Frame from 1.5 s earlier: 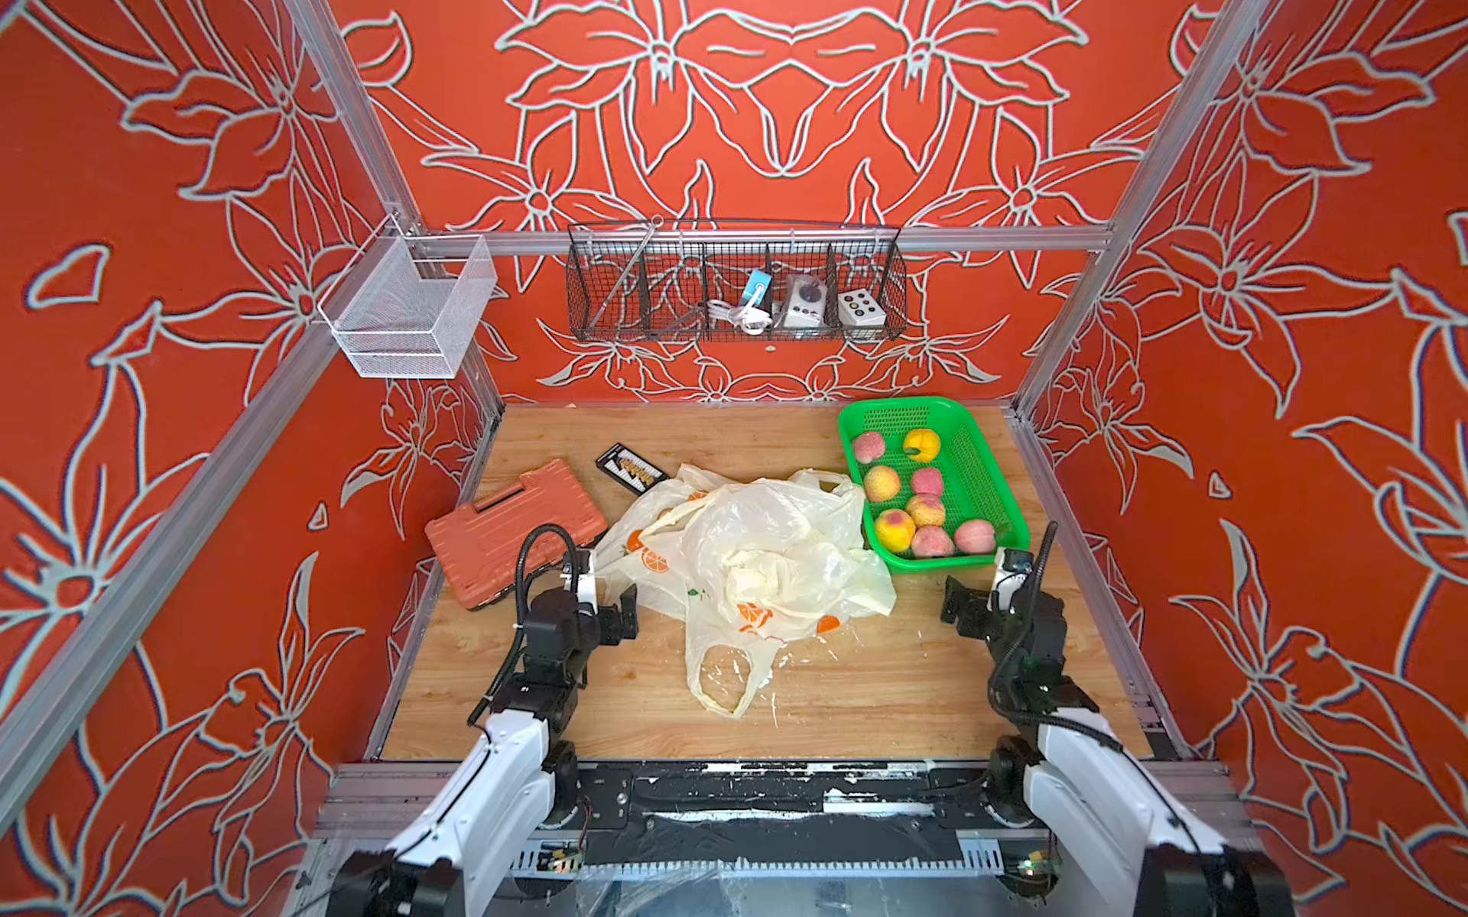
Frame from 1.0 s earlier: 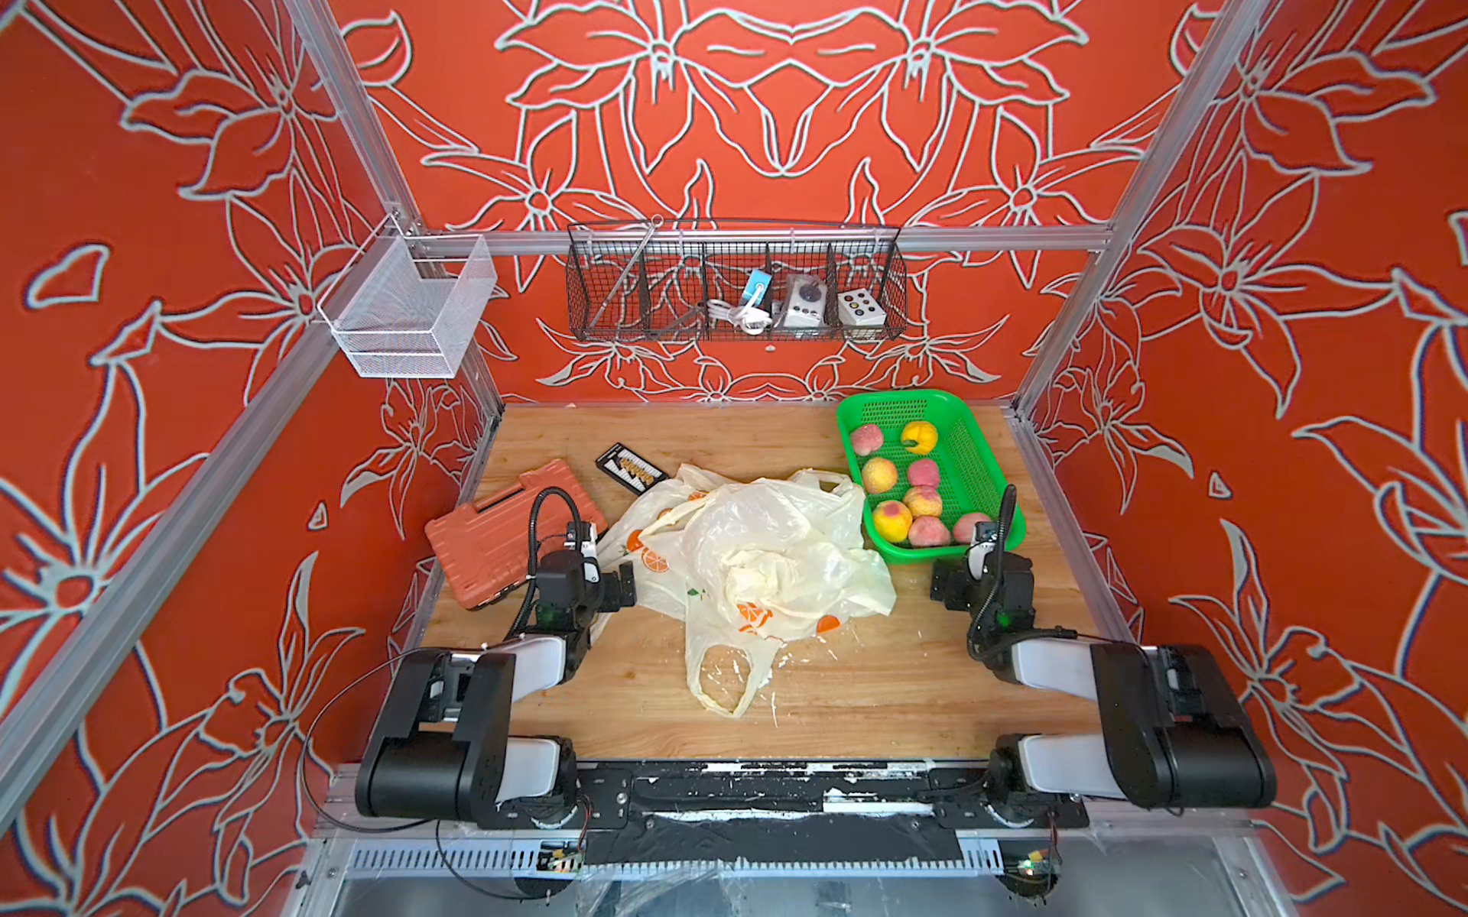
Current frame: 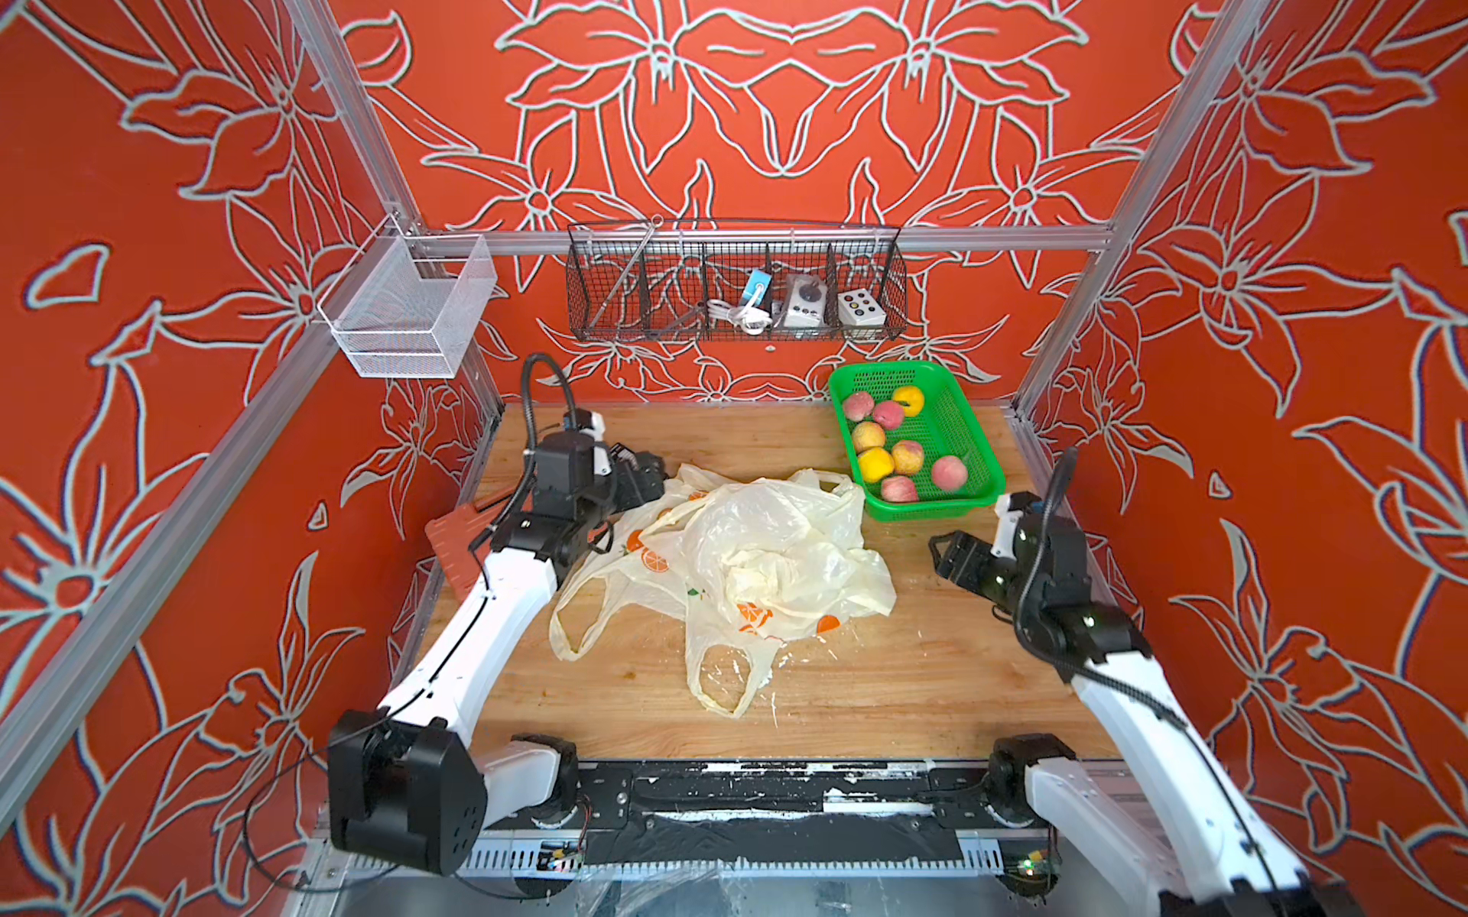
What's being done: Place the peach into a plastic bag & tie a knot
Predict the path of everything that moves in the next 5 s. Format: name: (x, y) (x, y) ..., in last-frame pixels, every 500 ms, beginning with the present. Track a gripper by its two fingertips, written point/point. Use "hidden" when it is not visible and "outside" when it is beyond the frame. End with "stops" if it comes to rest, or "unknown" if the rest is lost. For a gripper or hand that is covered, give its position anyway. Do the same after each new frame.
translucent plastic bag: (775, 557) (782, 564) (789, 571) (785, 581) (779, 564) (768, 489) (742, 465) (743, 523) (745, 532) stops
robot's left gripper: (612, 478)/(663, 463) (712, 529)/(744, 535) (751, 466)/(753, 470) (761, 501)/(762, 505) (760, 510)/(762, 520) (653, 396)/(693, 419) (618, 473)/(669, 462) (643, 436)/(700, 423) (680, 472)/(686, 472) (685, 453)/(686, 453) (733, 456)/(734, 456)
robot's right gripper: (933, 541)/(971, 559) (894, 526)/(927, 545) (905, 452)/(945, 476) (853, 545)/(897, 575) (833, 595)/(843, 610) (836, 385)/(836, 385) (817, 514)/(817, 514) (804, 518)/(804, 518) (802, 521)/(824, 519) (910, 428)/(944, 446) (875, 473)/(912, 486)

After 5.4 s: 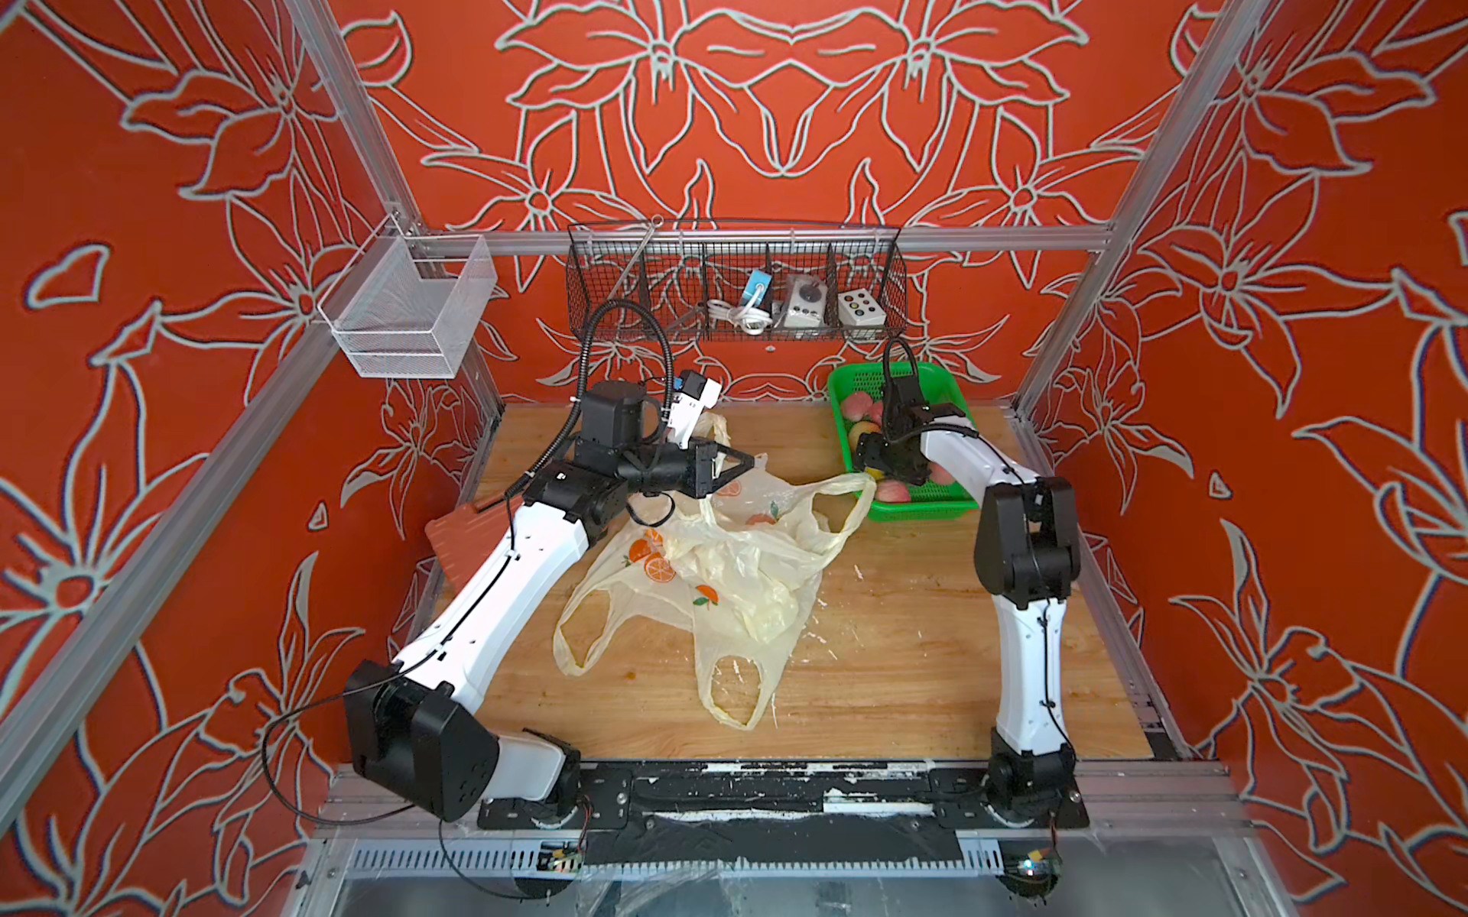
yellow peach: (872, 468) (872, 463) (874, 461) (879, 462) (884, 463) (809, 512) (757, 555) hidden hidden hidden hidden
robot's right gripper: (860, 464)/(900, 475) (877, 467)/(899, 474) (891, 446)/(924, 454) (858, 452)/(900, 461) (871, 464)/(896, 469) (820, 459)/(848, 457) (737, 546)/(770, 542) (848, 463)/(894, 471) (860, 488)/(906, 494) (887, 468)/(904, 470) (874, 456)/(921, 460)

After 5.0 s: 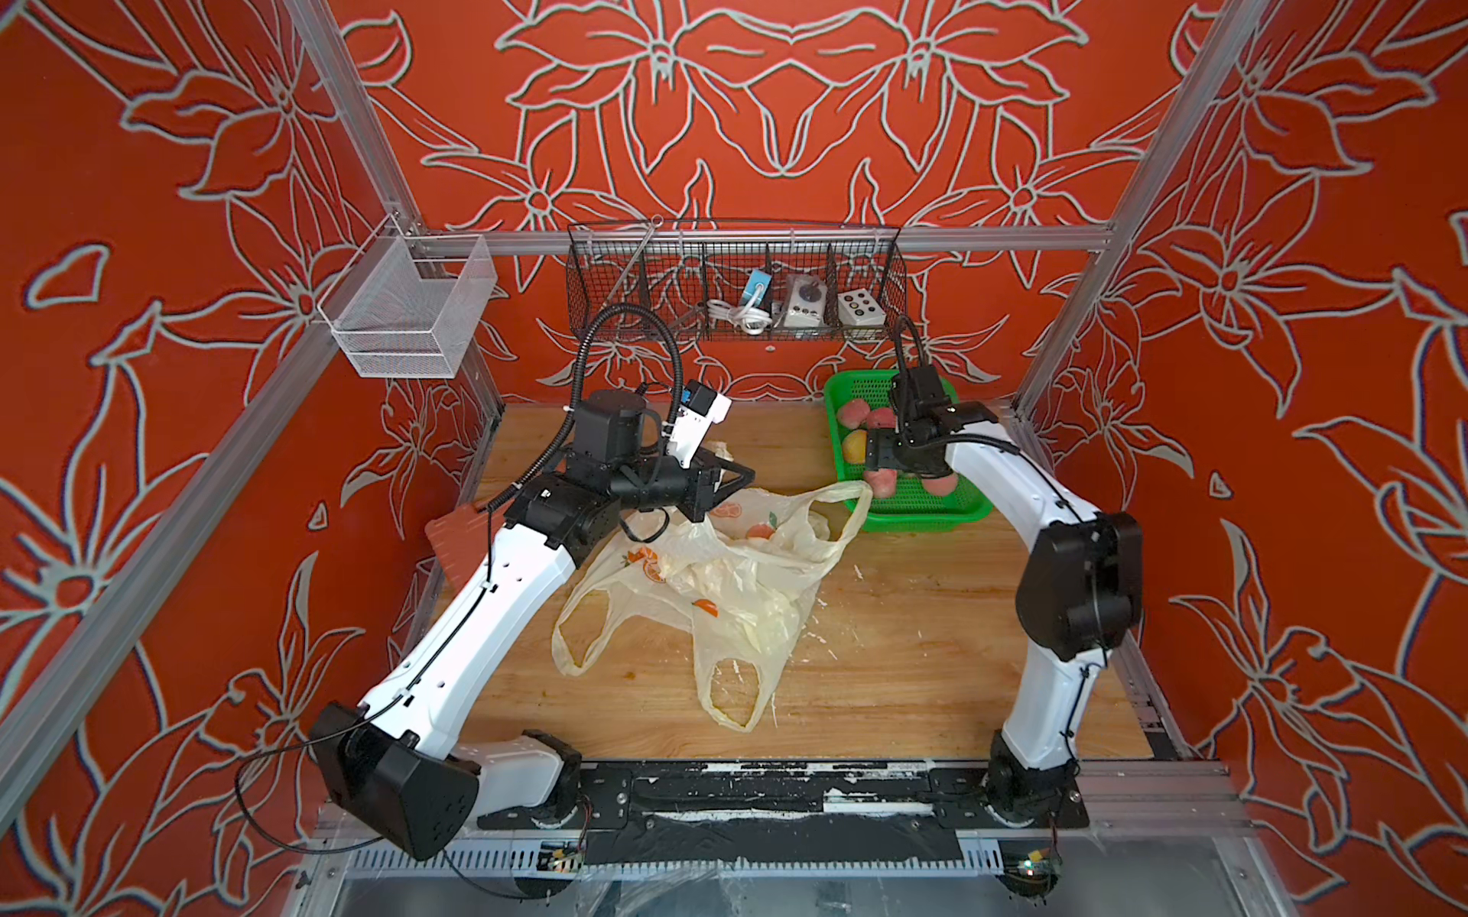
pink peach: (881, 481) (881, 474) (890, 452) (785, 522) hidden hidden hidden hidden hidden hidden hidden
large pink peach: (938, 479) (938, 479) (938, 479) (938, 479) (938, 479) (938, 479) (934, 475) (930, 456) (799, 499) (753, 535) (748, 541)
robot's right gripper: (874, 456)/(921, 460) (866, 474)/(900, 477) (878, 453)/(902, 456) (753, 525)/(770, 520) (820, 468)/(852, 474) (916, 465)/(959, 475) (924, 470)/(949, 474) (926, 459)/(952, 464) (797, 496)/(818, 493) (764, 513)/(793, 517) (892, 437)/(937, 450)

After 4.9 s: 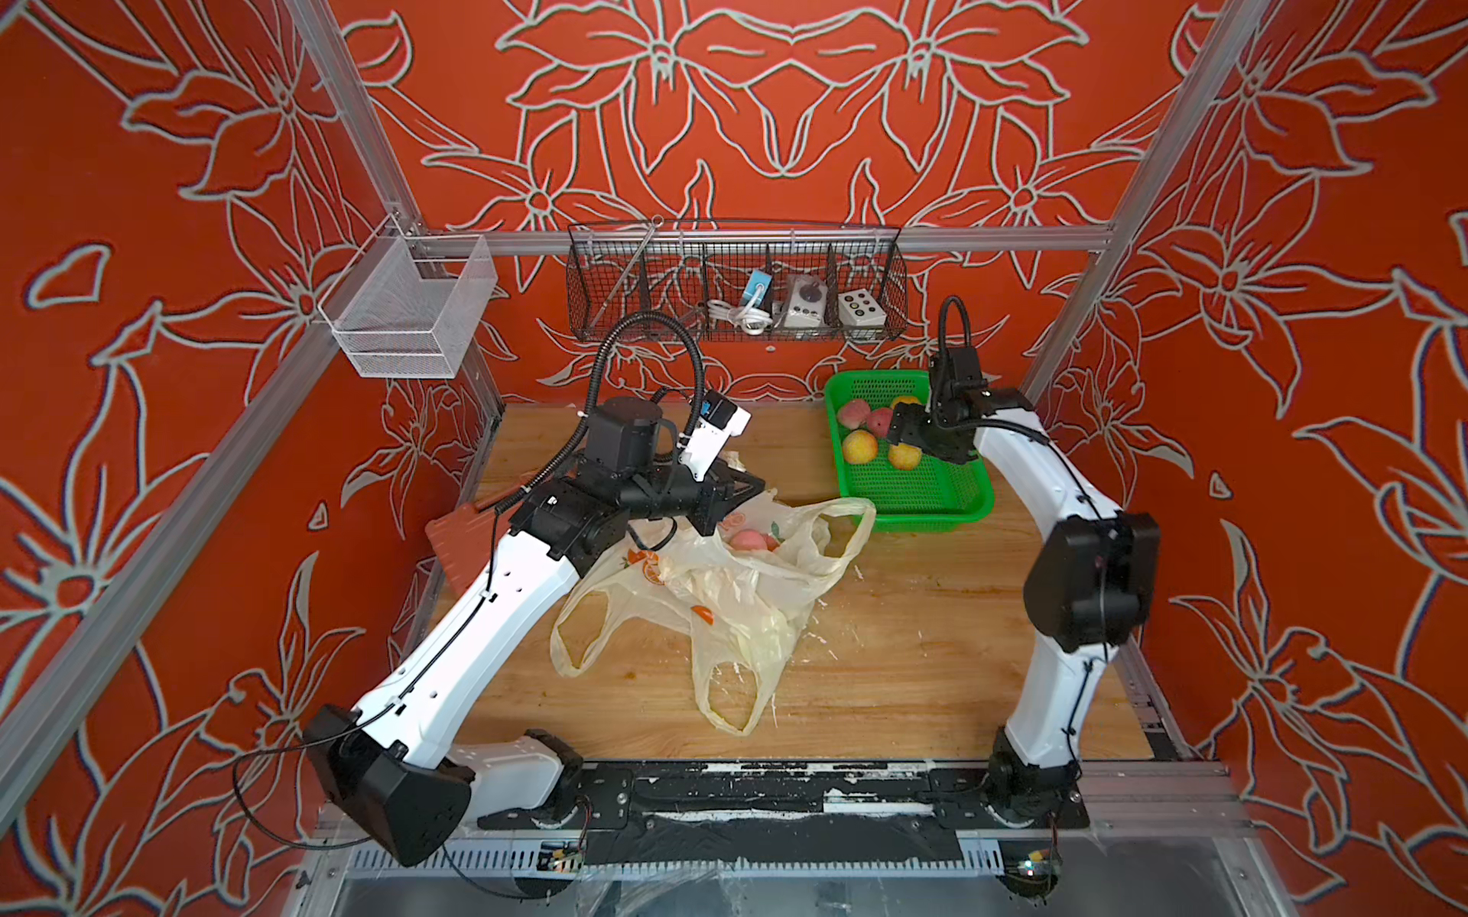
large pink peach: (748, 541) (748, 541) (748, 541) hidden (759, 543) hidden hidden (764, 548) (767, 551) (773, 559) (782, 564)
orange-pink peach: (904, 452) (901, 452) (865, 452) (792, 516) hidden hidden hidden hidden hidden hidden hidden
robot's left gripper: (762, 484)/(763, 485) (762, 488)/(763, 489) (760, 487)/(762, 488) (768, 485)/(769, 486) (766, 539)/(767, 541) (773, 542)/(774, 544) (777, 542)/(777, 544) (741, 513)/(757, 546) (712, 469)/(754, 524) (694, 466)/(732, 529) (746, 472)/(765, 516)
robot's right gripper: (890, 433)/(934, 447) (888, 441)/(923, 449) (894, 446)/(921, 452) (760, 525)/(781, 523) (794, 492)/(818, 495) (750, 504)/(771, 507) (734, 505)/(739, 507) (747, 478)/(747, 478) (750, 475)/(751, 475) (748, 474)/(748, 474) (734, 479)/(734, 479)

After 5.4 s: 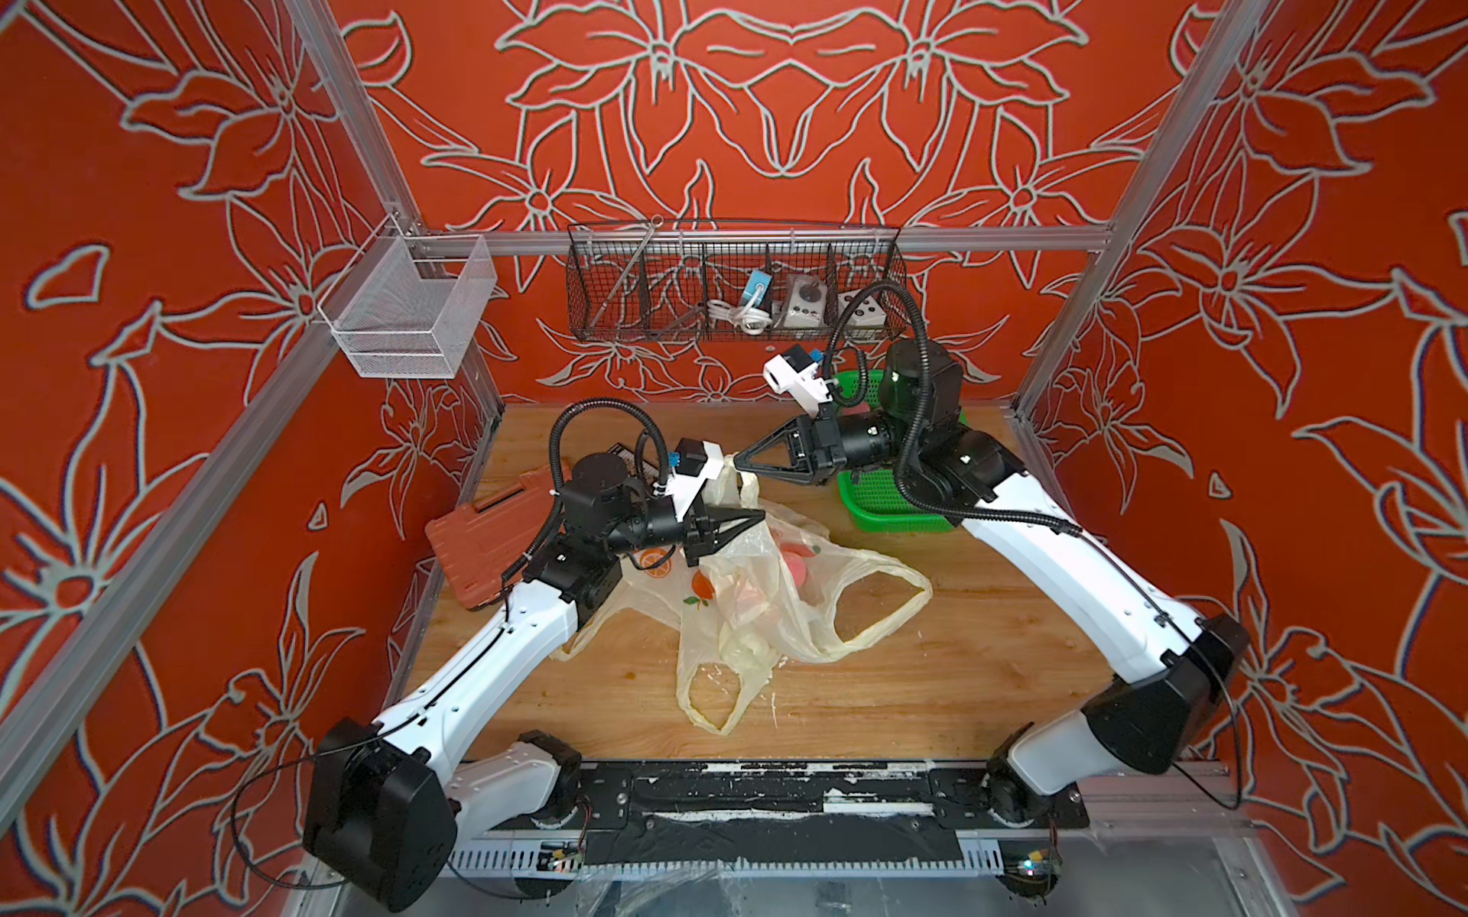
translucent plastic bag: (782, 575) (766, 561) (757, 546) (775, 528) (792, 536) (784, 564) (784, 569) (787, 569) (785, 563) (791, 577) (801, 602)
large pink peach: (789, 569) (757, 574) (734, 575) hidden hidden (801, 537) (804, 545) (802, 542) (803, 540) (812, 558) (817, 586)
robot's left gripper: (756, 496)/(763, 514) (740, 487)/(741, 488) (734, 477)/(735, 478) (694, 425)/(695, 425) (742, 524)/(743, 524) (727, 521)/(729, 522) (736, 524)/(737, 525) (754, 532)/(755, 533) (765, 530)/(765, 530) (753, 505)/(753, 505) (780, 544)/(788, 550)
robot's right gripper: (736, 465)/(736, 465) (826, 416)/(835, 435) (851, 534)/(884, 558) (904, 375)/(904, 375) (839, 448)/(839, 448) (842, 477)/(860, 476) (853, 539)/(884, 532) (805, 497)/(834, 486) (800, 475)/(801, 475) (829, 502)/(829, 502) (798, 554)/(798, 554)

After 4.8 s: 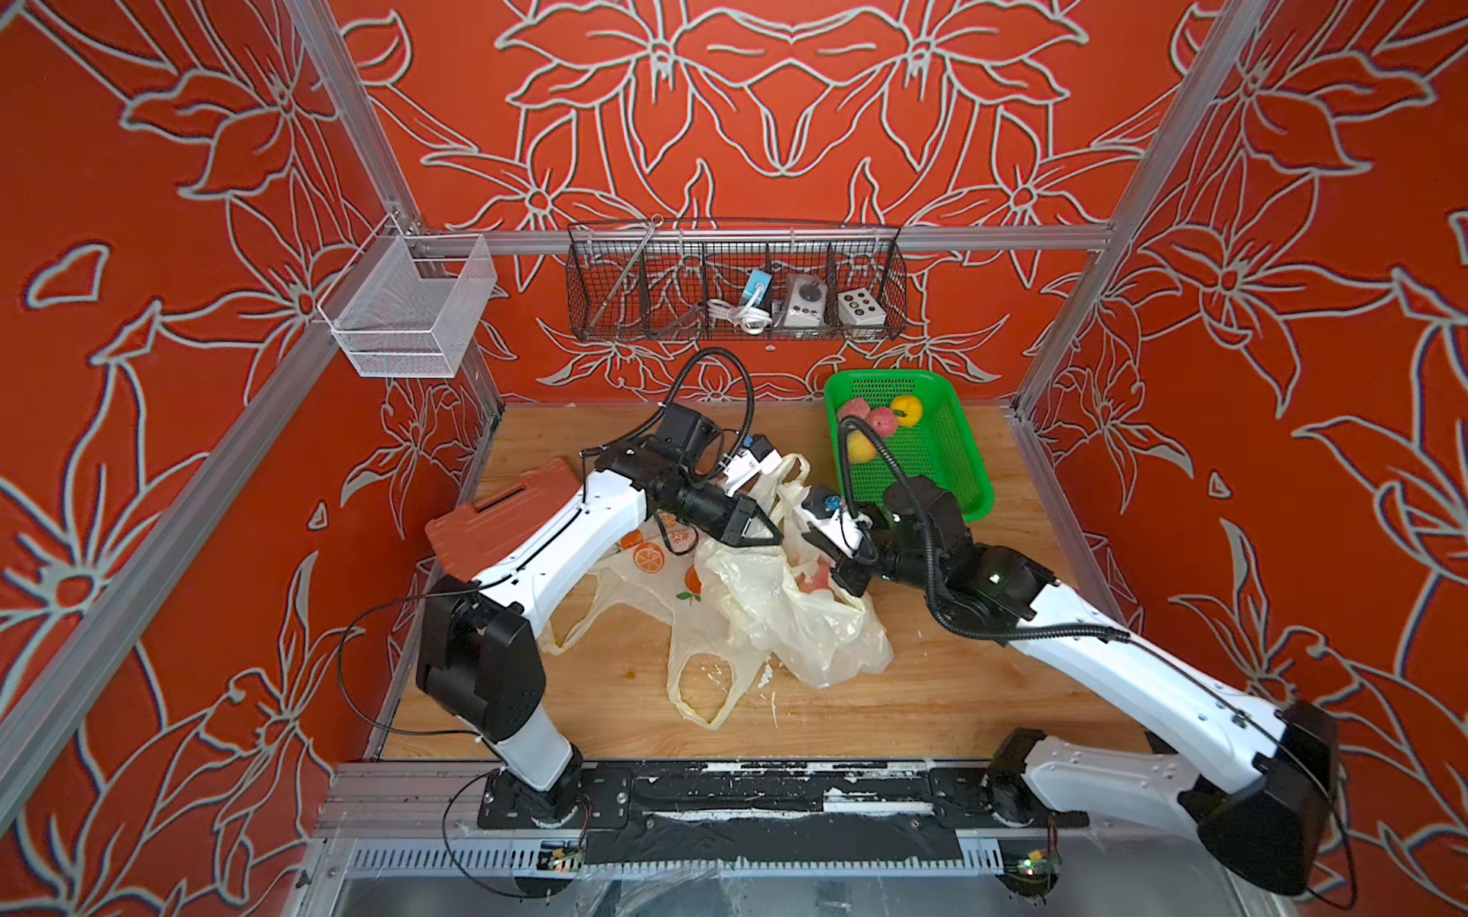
translucent plastic bag: (801, 591) (801, 617) (798, 621) (794, 627) (786, 617) stops
pink peach: hidden hidden hidden (828, 649) (824, 641) (820, 632) (816, 628) (813, 627) (815, 619) (808, 625) (798, 633)
large pink peach: (819, 575) (814, 601) (812, 608) (814, 617) (809, 612) (804, 608) (801, 605) (799, 603) (808, 599) (814, 606) (810, 614)
robot's left gripper: (776, 537)/(781, 540) (772, 555)/(784, 573) (788, 538)/(797, 556) (796, 552)/(797, 553) (783, 533)/(784, 534) (785, 538)/(785, 539) (792, 540)/(792, 541) (792, 541)/(792, 542) (791, 542)/(792, 544) (795, 548)/(798, 562) (803, 544)/(805, 551)
robot's right gripper: (805, 535)/(805, 534) (798, 561)/(798, 561) (787, 574)/(787, 574) (783, 587)/(790, 565) (821, 575)/(840, 543) (808, 551)/(819, 535) (793, 520)/(793, 520) (790, 520)/(803, 502) (788, 512)/(788, 512) (781, 525)/(781, 525) (769, 521)/(770, 518)

